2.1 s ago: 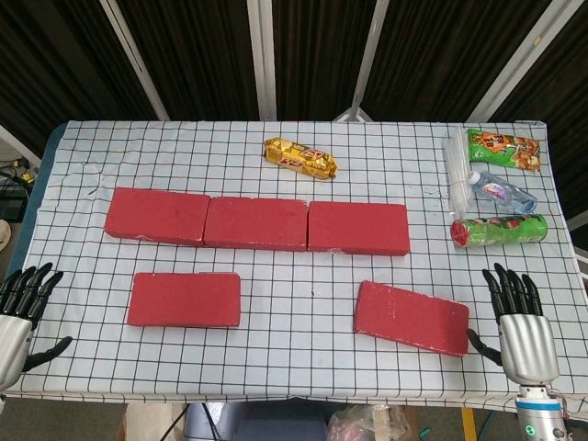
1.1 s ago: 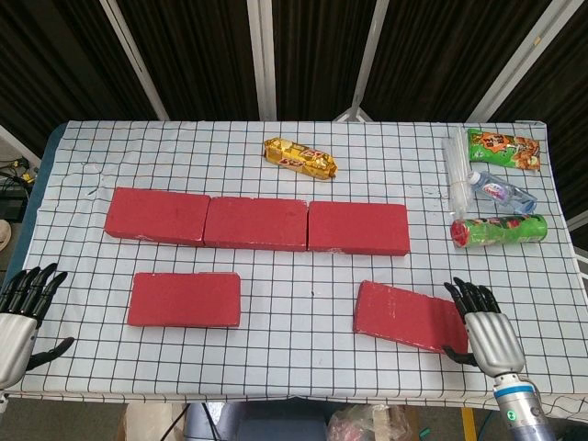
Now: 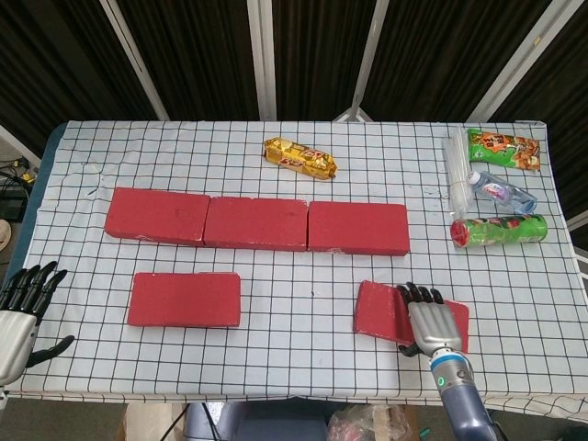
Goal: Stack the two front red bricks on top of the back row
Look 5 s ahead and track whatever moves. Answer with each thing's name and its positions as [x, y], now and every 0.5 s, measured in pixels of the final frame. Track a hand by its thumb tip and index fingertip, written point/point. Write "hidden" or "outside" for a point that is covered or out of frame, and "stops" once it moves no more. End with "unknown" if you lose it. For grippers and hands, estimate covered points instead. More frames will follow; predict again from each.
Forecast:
scuffed red brick: [411, 318] [411, 318] [413, 315] [413, 311] [401, 275] [344, 221] [320, 214] [308, 216] [303, 217] stops
left robot hand: [73, 337]/[66, 271] [72, 336]/[64, 270] [73, 336]/[66, 270] [74, 336]/[67, 271] [73, 334]/[65, 268] [67, 327]/[56, 262] [54, 322]/[35, 256] stops
right robot hand: [400, 347]/[399, 287] [393, 343]/[393, 283] [397, 340]/[399, 282] [398, 335]/[402, 276] [386, 302]/[390, 240] [328, 253]/[322, 185] [300, 240]/[300, 178] [288, 241]/[291, 182] [285, 242]/[287, 183] [284, 242]/[286, 184] [293, 238]/[293, 179]

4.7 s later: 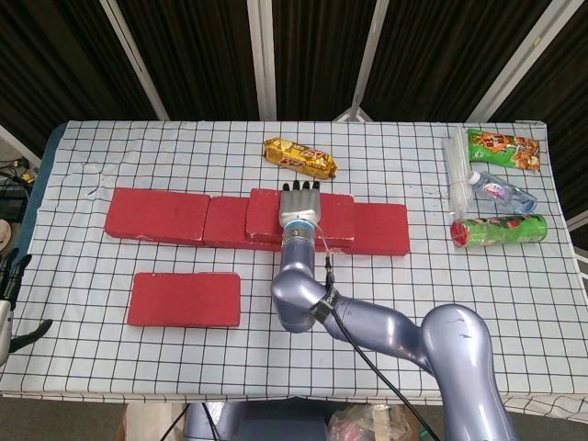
left robot hand: [51, 321]/[29, 256] [54, 323]/[34, 258] [61, 327]/[46, 261] [84, 336]/[84, 271] [109, 344]/[121, 278] [134, 338]/[151, 274] [161, 334]/[178, 273] [173, 327]/[189, 267] [175, 323]/[190, 264] [177, 321]/[190, 262] [176, 319]/[187, 262]
right robot hand: [284, 242]/[286, 185] [299, 235]/[298, 176] [332, 232]/[333, 169] [430, 245]/[441, 178] [467, 307]/[487, 242] [470, 327]/[489, 264] stops

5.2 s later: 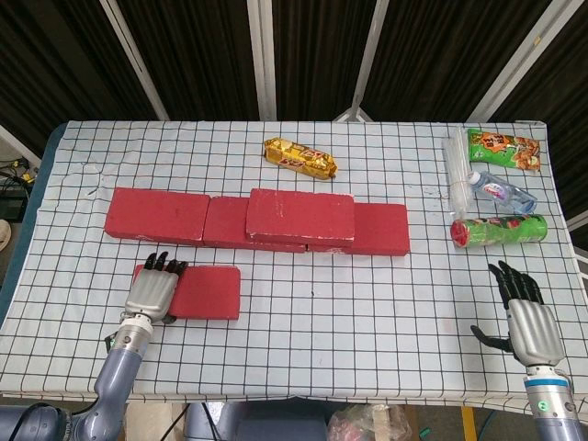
red brick: [186, 291] [189, 292] [185, 268] [179, 230] [184, 216] [175, 209] [175, 204] [184, 208] [190, 209] stops
left robot hand: [175, 318]/[186, 263] [178, 319]/[190, 264] [168, 297]/[184, 237] [165, 256]/[181, 199] [168, 238]/[186, 186] [161, 230]/[178, 178] [161, 226]/[176, 174] [170, 229]/[186, 178] [176, 231]/[191, 179] [180, 232]/[195, 182] [179, 233]/[196, 183]
right robot hand: [472, 327]/[490, 266] [473, 325]/[492, 265] [478, 323]/[498, 263] [479, 320]/[499, 263] [484, 318]/[507, 261] [487, 318]/[511, 260] [488, 318]/[513, 261] [490, 317]/[514, 260] [490, 317]/[515, 260] stops

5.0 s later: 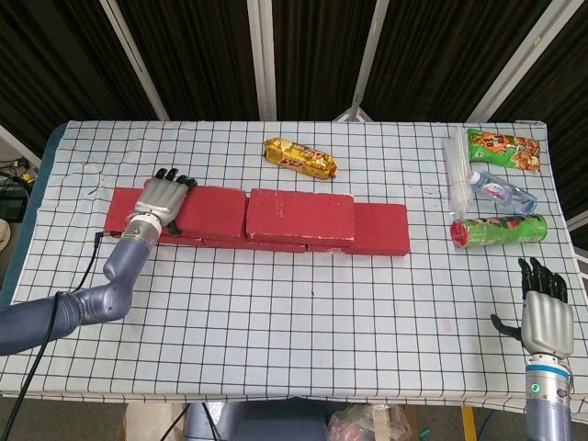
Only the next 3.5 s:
left robot hand: [179, 233]/[196, 183] [181, 234]/[196, 184] [185, 235]/[198, 185] [186, 235]/[198, 184] [185, 238]/[198, 183] [167, 237]/[180, 175] [112, 262]/[123, 199] [88, 305]/[90, 241]
right robot hand: [492, 316]/[520, 259] [492, 315]/[521, 259] [493, 315]/[521, 259] [493, 315]/[522, 259] [492, 315]/[521, 259] [494, 316]/[523, 260] [490, 317]/[516, 261] [475, 318]/[491, 257]

